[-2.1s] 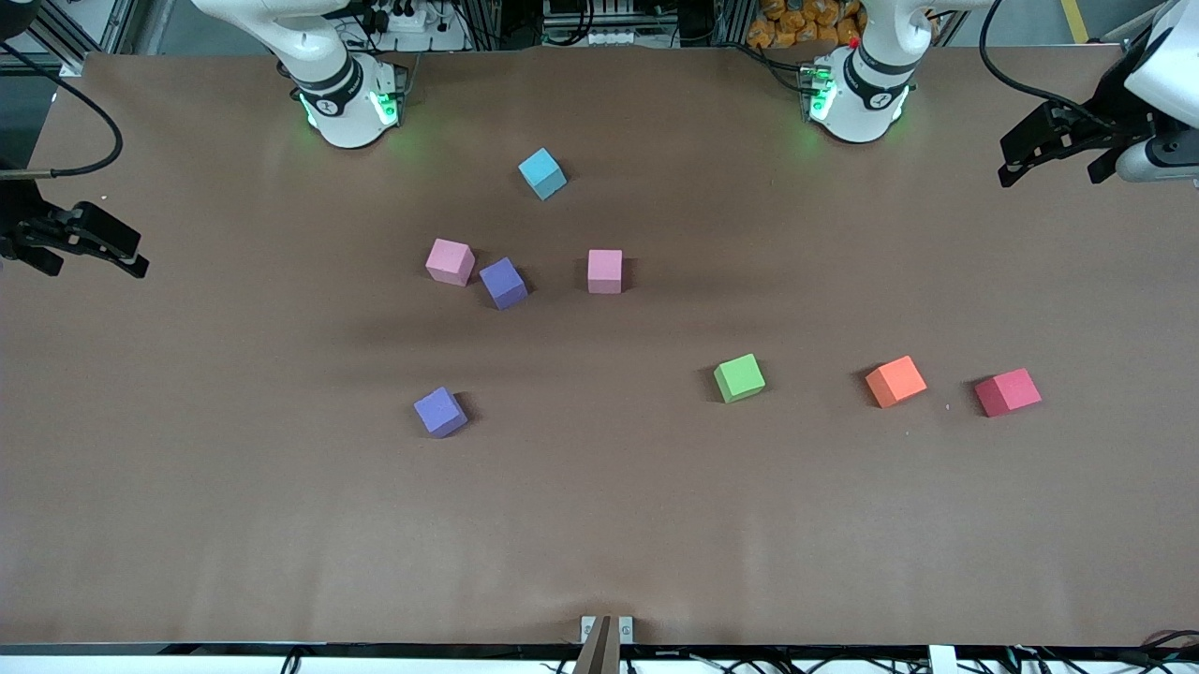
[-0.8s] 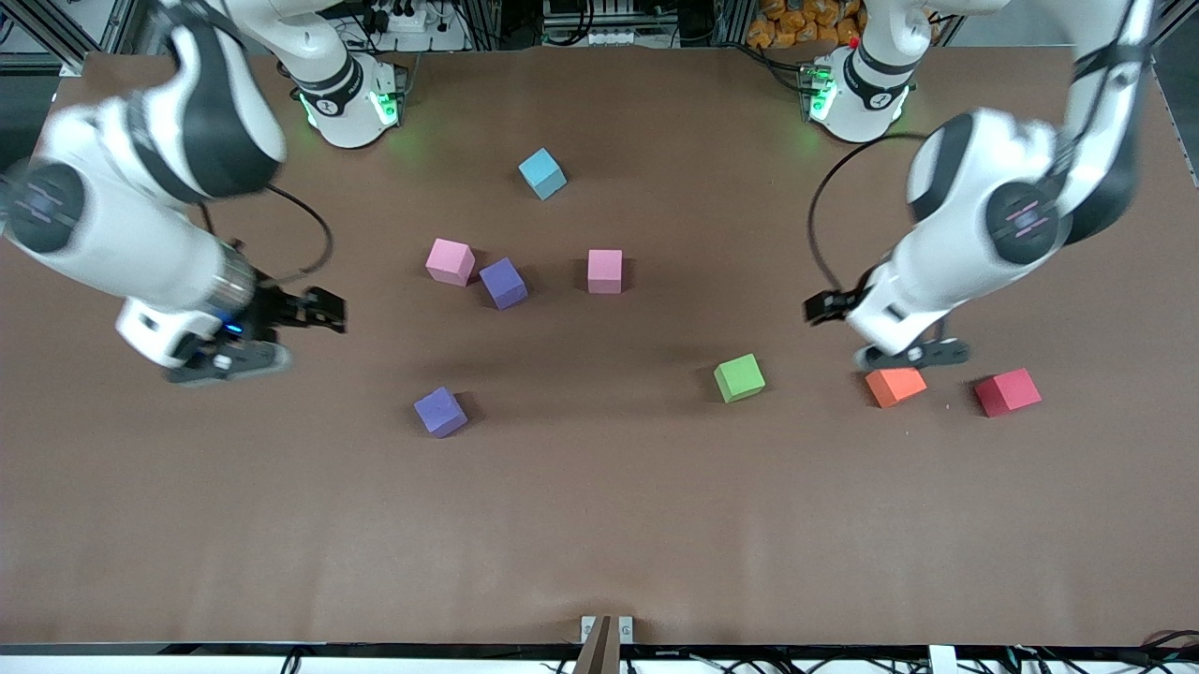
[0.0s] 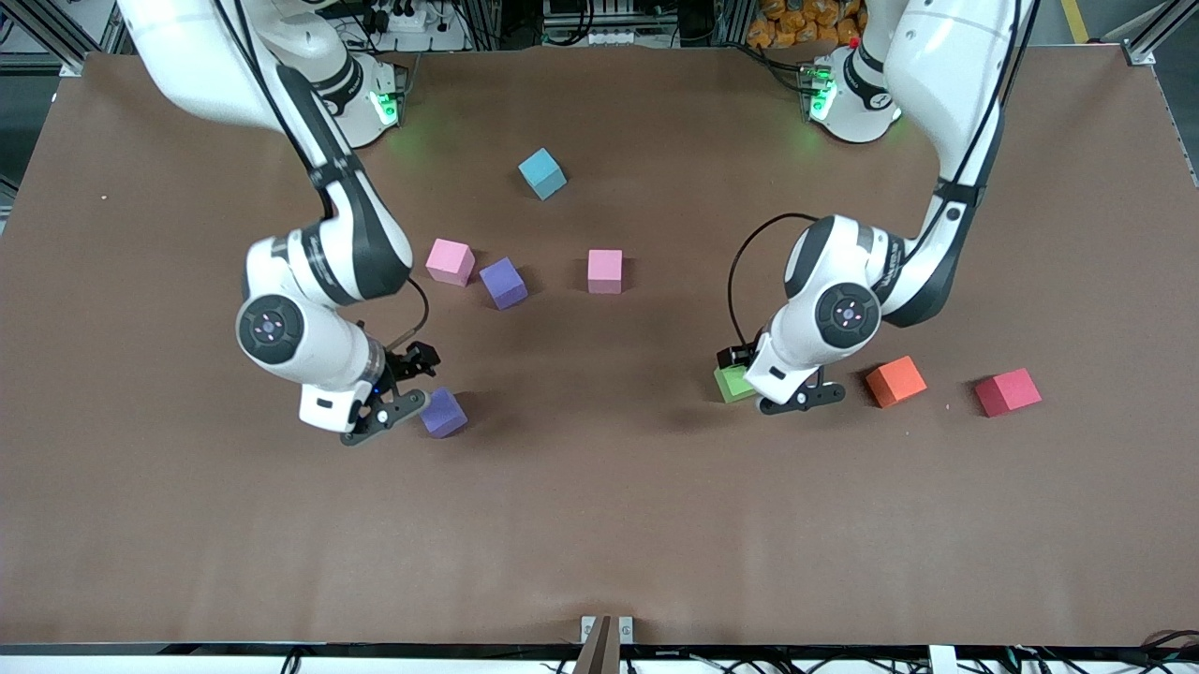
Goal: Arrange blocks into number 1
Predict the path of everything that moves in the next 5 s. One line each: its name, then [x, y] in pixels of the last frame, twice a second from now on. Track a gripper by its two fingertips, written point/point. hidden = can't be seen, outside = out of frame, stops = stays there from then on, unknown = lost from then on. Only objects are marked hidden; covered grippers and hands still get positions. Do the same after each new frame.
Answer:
purple block: [440, 412] [440, 412] [440, 412] [440, 412] [442, 410] [440, 398] [428, 368] [446, 374] [476, 388] [480, 390] [488, 389]
robot's left gripper: [730, 363]/[780, 353] [729, 378]/[777, 366] [722, 380]/[770, 369] [721, 386]/[766, 375] [704, 382]/[734, 380] [647, 287]/[679, 291] [609, 209]/[638, 213] [594, 208]/[622, 211] [593, 215]/[621, 217] [586, 229]/[613, 228] [591, 231]/[617, 230]
robot's right gripper: [381, 401]/[429, 373] [400, 423]/[445, 396] [410, 425]/[454, 397] [421, 427]/[464, 399] [430, 423]/[457, 406] [436, 412]/[462, 399] [407, 368]/[436, 359] [415, 381]/[444, 373] [463, 391]/[490, 383] [456, 396]/[484, 388] [472, 389]/[499, 383]

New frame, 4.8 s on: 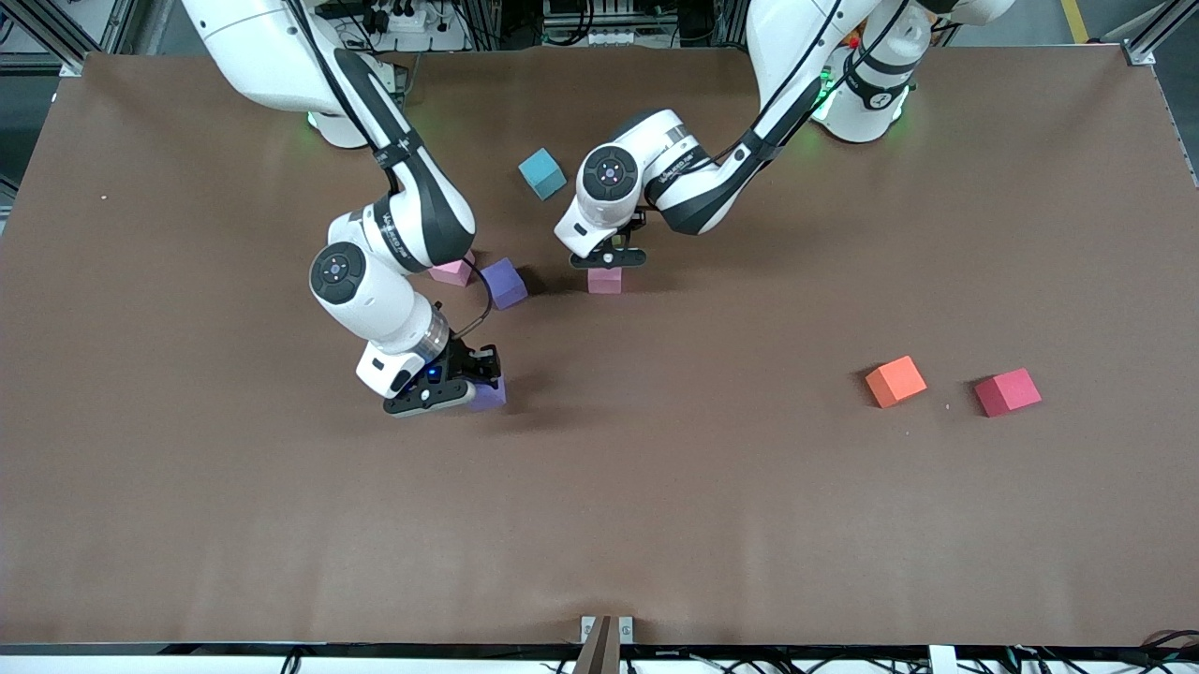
purple block: [485, 389] [491, 388] [500, 378] [506, 370] [510, 365] [517, 359] [542, 341] [576, 323] [603, 308] stops
robot's left gripper: [588, 230]/[615, 228] [592, 233]/[619, 232] [590, 238]/[617, 238] [590, 239]/[617, 239] [579, 241]/[624, 237] [604, 232]/[655, 228] [750, 319]/[805, 307] [904, 366]/[960, 349] [895, 386]/[947, 371] [886, 393]/[934, 377] [882, 394]/[928, 377]
robot's right gripper: [466, 392]/[494, 385] [472, 390]/[499, 383] [481, 379]/[508, 373] [492, 368]/[518, 362] [493, 366]/[519, 360] [489, 366]/[516, 360] [513, 349]/[539, 342] [559, 323]/[584, 313] [593, 310]/[619, 304] [593, 306]/[619, 302] [566, 312]/[614, 305]

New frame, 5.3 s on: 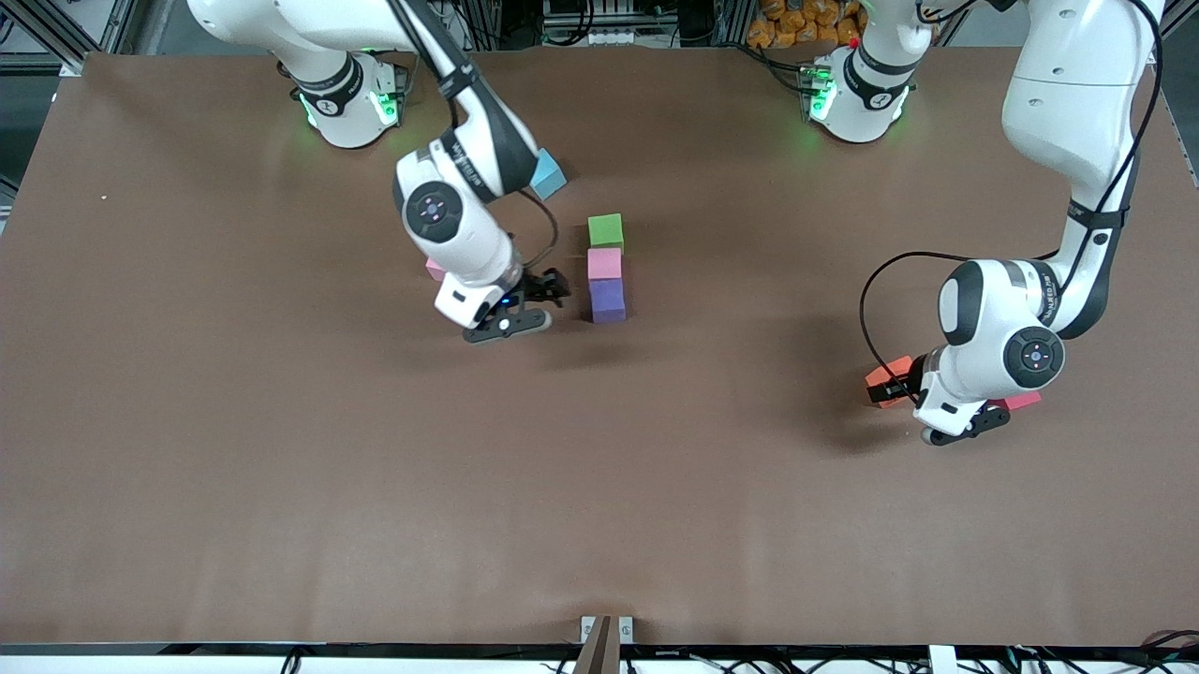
purple block: hidden hidden hidden hidden [502, 283] hidden hidden hidden hidden [564, 170] [572, 170]
orange block: [896, 382] [862, 388] [774, 391] [689, 385] [645, 367] [627, 351] [621, 345] [616, 339] stops
robot's left gripper: [877, 394]/[921, 378] [861, 396]/[891, 388] [751, 387]/[783, 387] [672, 385]/[703, 384] [619, 362]/[650, 360] [608, 352]/[639, 350] [599, 344]/[630, 343] [596, 340]/[627, 339] [594, 337]/[624, 336] stops
robot's right gripper: [512, 315]/[561, 303] [486, 312]/[528, 289] [481, 312]/[521, 286] [484, 309]/[524, 283] [485, 305]/[525, 279] [484, 302]/[518, 280] [482, 300]/[508, 284] [499, 255]/[528, 245] [520, 199]/[549, 193] [542, 176]/[570, 172] [559, 174]/[586, 170]

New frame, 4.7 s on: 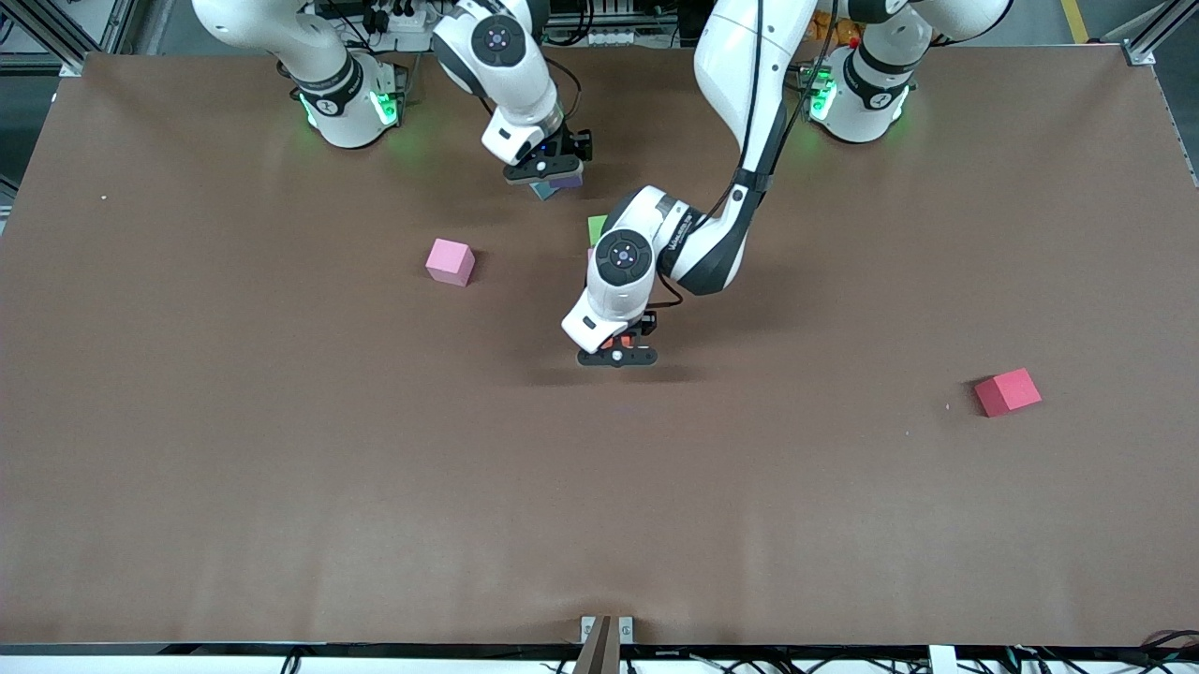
purple block: [564, 170] [576, 170] [591, 174] [602, 186] hidden hidden hidden hidden [599, 213] stops
robot's left gripper: [594, 336]/[625, 335] [589, 349]/[638, 344] [662, 372]/[719, 358] [862, 359]/[920, 335] [999, 330]/[1058, 302] [1049, 287]/[1116, 267] [1041, 286]/[1108, 266] [1052, 276]/[1119, 256] [1052, 244]/[1123, 227] [1003, 232]/[1080, 222] [1008, 235]/[1086, 225]
robot's right gripper: [550, 173]/[578, 169] [561, 174]/[588, 169] [576, 175]/[604, 171] [592, 183]/[619, 179] [587, 209]/[614, 205] [589, 221]/[616, 217] [578, 227]/[624, 221] [534, 245]/[587, 241] [388, 298]/[456, 288] [198, 296]/[277, 293] [55, 247]/[138, 254]

